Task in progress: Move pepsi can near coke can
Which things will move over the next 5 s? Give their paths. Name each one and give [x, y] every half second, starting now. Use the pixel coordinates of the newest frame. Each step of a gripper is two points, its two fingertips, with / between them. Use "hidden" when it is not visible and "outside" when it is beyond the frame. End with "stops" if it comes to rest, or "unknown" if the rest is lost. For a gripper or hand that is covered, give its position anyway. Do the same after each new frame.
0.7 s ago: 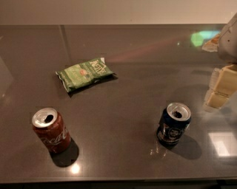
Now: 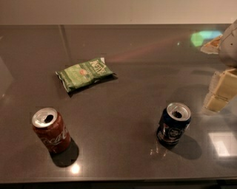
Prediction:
dark blue Pepsi can: [174, 124] [174, 124] [174, 124] [174, 124] [174, 124] [173, 124] [164, 118] [147, 111] [122, 114] [101, 119] [89, 124]
robot gripper: [201, 50]/[207, 113] [191, 71]/[204, 136] [183, 83]/[200, 149] [175, 88]/[193, 156] [166, 94]/[180, 153] [165, 103]/[173, 140] [156, 99]/[161, 128] [139, 92]/[142, 121] [115, 94]/[116, 124] [94, 99]/[94, 131] [81, 104]/[81, 136]

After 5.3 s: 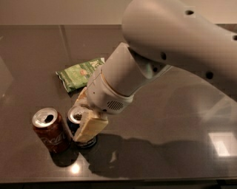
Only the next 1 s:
robot gripper: [74, 107]/[75, 140] [75, 102]/[79, 142] [82, 85]/[94, 151]

